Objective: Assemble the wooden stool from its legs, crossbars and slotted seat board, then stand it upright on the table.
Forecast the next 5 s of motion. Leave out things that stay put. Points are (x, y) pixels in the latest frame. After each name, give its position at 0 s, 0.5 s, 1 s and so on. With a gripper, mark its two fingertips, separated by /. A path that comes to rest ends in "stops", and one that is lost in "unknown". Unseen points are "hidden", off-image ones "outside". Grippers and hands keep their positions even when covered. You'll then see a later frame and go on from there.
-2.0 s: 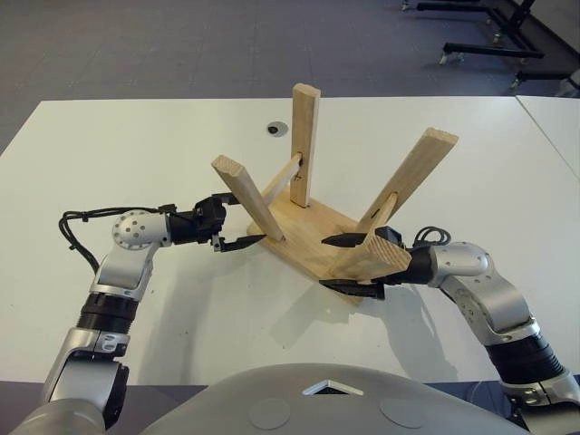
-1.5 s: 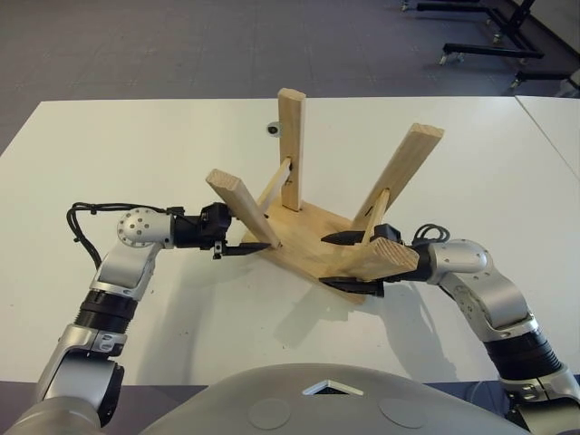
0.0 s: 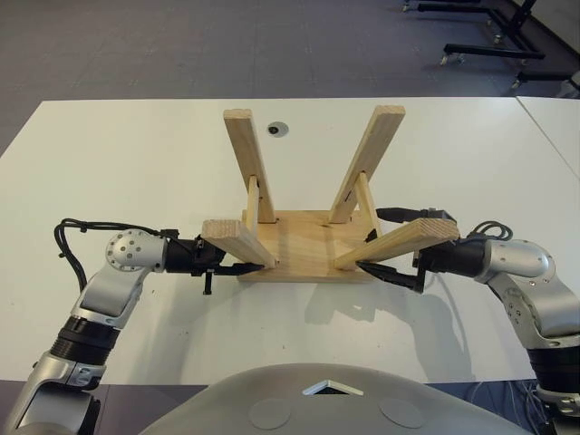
wooden stool: (313, 213) (313, 213) (313, 215) (309, 244) (304, 273) (299, 263) (295, 258) stops
left gripper: (260, 244)/(265, 266) (261, 245)/(266, 267) (261, 246)/(266, 269) (254, 268)/(259, 291) (248, 291)/(252, 312) (243, 248)/(242, 271) (215, 230)/(216, 256) (181, 222)/(192, 256) (188, 278)/(183, 318) (220, 306)/(211, 349) (226, 300)/(221, 342)
right gripper: (372, 212)/(355, 263) (349, 243)/(343, 279) (349, 252)/(347, 268) (342, 266)/(343, 280) (335, 279)/(338, 291) (353, 245)/(347, 257) (391, 224)/(400, 237) (416, 227)/(392, 254) (393, 277)/(384, 327) (369, 276)/(364, 329) (353, 278)/(351, 331)

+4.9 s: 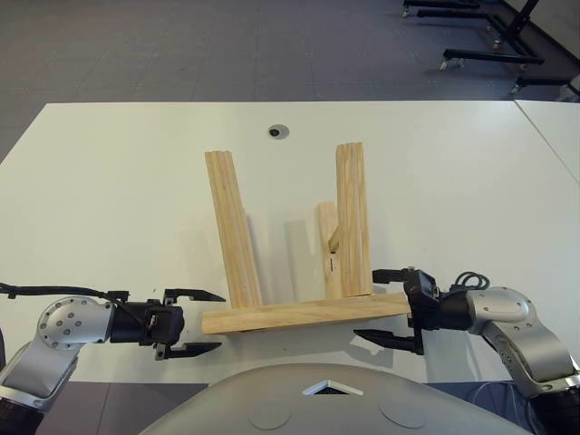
wooden stool: (295, 258) (293, 257) (291, 255) (294, 255) (317, 261) (340, 267) (355, 272) (356, 272) (355, 269) stops
left gripper: (227, 300)/(222, 343) (222, 300)/(218, 337) (218, 300)/(214, 330) (215, 299)/(212, 322) (219, 294)/(218, 312) (224, 289)/(223, 302) (220, 277)/(206, 293) (209, 261)/(173, 288) (199, 248)/(160, 278) (207, 258)/(175, 293) (229, 268)/(215, 306)
right gripper: (354, 276)/(353, 331) (350, 285)/(347, 330) (346, 294)/(342, 329) (351, 300)/(347, 327) (395, 293)/(391, 315) (438, 286)/(436, 303) (476, 287)/(476, 290) (479, 278)/(474, 253) (481, 295)/(475, 273) (487, 305)/(498, 344) (474, 285)/(442, 363)

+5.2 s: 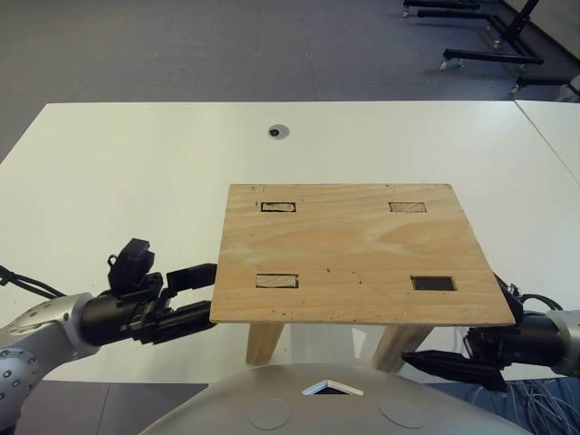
wooden stool: (350, 265) (329, 235) (330, 217) (328, 194) (307, 157) (297, 135) (297, 139) (296, 140) (296, 140) (298, 138) (295, 132)
left gripper: (237, 268)/(232, 305) (232, 206)/(238, 242) (235, 179)/(245, 214) (246, 169)/(256, 200) (245, 132)/(256, 161) (233, 113)/(246, 140) (196, 125)/(213, 155) (163, 81)/(180, 124) (181, 51)/(231, 77) (185, 69)/(244, 86) (175, 66)/(235, 82)
right gripper: (467, 275)/(401, 356) (391, 256)/(365, 289) (375, 248)/(352, 277) (360, 229)/(342, 258) (349, 182)/(320, 208) (343, 158)/(311, 183) (344, 162)/(312, 186) (399, 142)/(360, 164) (439, 83)/(375, 103) (419, 63)/(352, 85) (415, 58)/(347, 79)

